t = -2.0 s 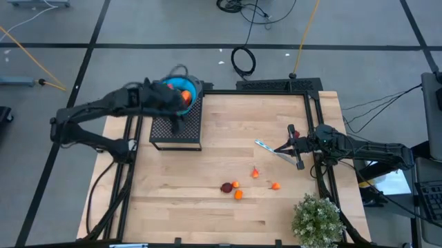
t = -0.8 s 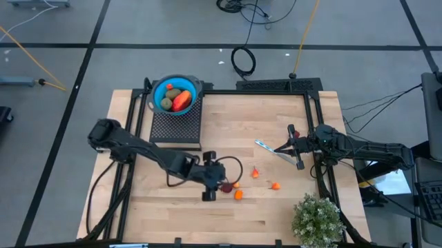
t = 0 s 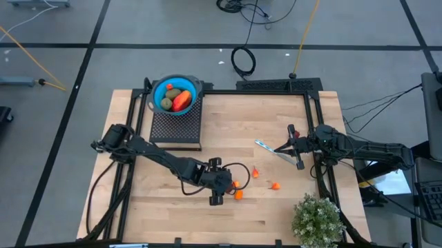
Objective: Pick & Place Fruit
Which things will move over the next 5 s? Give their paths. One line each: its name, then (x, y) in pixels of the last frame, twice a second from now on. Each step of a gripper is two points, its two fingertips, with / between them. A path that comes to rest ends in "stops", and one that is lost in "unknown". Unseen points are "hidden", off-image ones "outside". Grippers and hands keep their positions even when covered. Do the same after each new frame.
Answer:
dark red plum: (227, 187) (227, 187) hidden hidden hidden hidden hidden hidden (202, 222) (202, 228) (209, 221)
robot's left gripper: (228, 178)/(228, 188) (227, 175)/(228, 191) (229, 173)/(230, 191) (227, 176)/(228, 193) (223, 175)/(224, 192) (223, 178)/(223, 190) (224, 171)/(224, 180) (227, 188)/(221, 197) (212, 223)/(200, 228) (201, 241)/(189, 243) (222, 227)/(212, 234)

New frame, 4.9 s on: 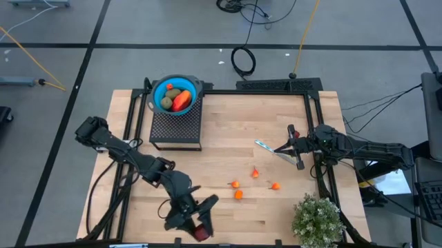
dark red plum: (202, 233) (227, 190) (215, 145) (206, 134) (198, 110) hidden hidden hidden (181, 88) stops
robot's left gripper: (212, 236)/(201, 242) (236, 186)/(231, 198) (217, 136)/(222, 146) (207, 126)/(214, 134) (200, 103)/(207, 110) (178, 85)/(186, 91) (179, 89)/(186, 93) (174, 86)/(182, 90) stops

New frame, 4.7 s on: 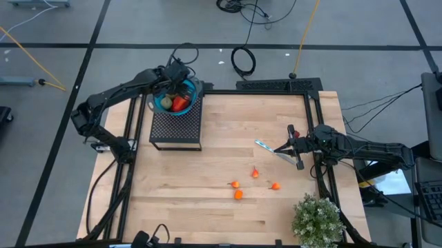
robot's left gripper: (176, 84)/(184, 88) (175, 84)/(187, 91) (176, 85)/(187, 96) (182, 106)/(189, 120) (171, 115)/(175, 129) (169, 126)/(171, 141) (165, 128)/(166, 144) stops
robot's right gripper: (274, 151)/(274, 151) (274, 151)/(274, 151) (274, 152)/(274, 152) (273, 147)/(273, 147) (271, 144)/(271, 144) (267, 138)/(267, 138) (273, 136)/(273, 133) (282, 139)/(283, 129) (291, 140)/(295, 126) (294, 142)/(296, 128) (296, 143)/(296, 129)

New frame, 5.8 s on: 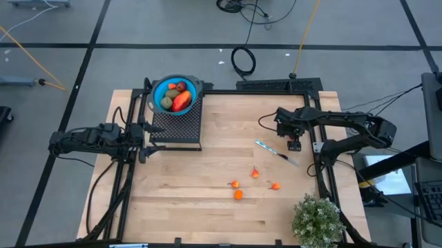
dark red plum: (294, 134) (294, 134) (294, 134) hidden hidden (263, 155) (270, 169) (269, 175) (266, 176) (262, 159) (264, 139)
robot's right gripper: (292, 143)/(293, 130) (293, 142)/(294, 131) (293, 140)/(294, 133) (290, 140)/(291, 133) (265, 145)/(266, 138) (263, 159)/(258, 152) (275, 173)/(266, 165) (272, 180)/(265, 172) (268, 185)/(263, 178) (258, 159)/(258, 151) (261, 139)/(264, 132)

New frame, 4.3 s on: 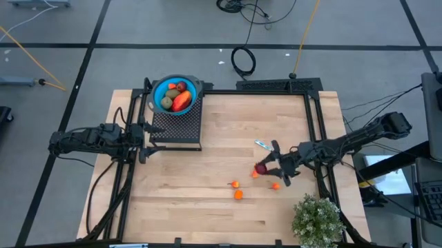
dark red plum: (260, 168) (263, 148) (261, 139) (254, 147) (246, 155) (237, 162) (231, 166) (231, 169) stops
robot's left gripper: (166, 131)/(166, 147) (166, 131)/(166, 147) (166, 131)/(166, 146) (166, 131)/(166, 146) (166, 132)/(166, 144) (182, 138)/(181, 152) (200, 149)/(197, 164) (218, 159)/(215, 176) (227, 162)/(226, 180) (226, 162)/(226, 178) (227, 158)/(228, 171)
robot's right gripper: (261, 174)/(258, 166) (260, 145)/(262, 137) (260, 141)/(263, 134) (252, 151)/(254, 142) (249, 159)/(248, 149) (235, 166)/(235, 156) (229, 174)/(228, 164) stops

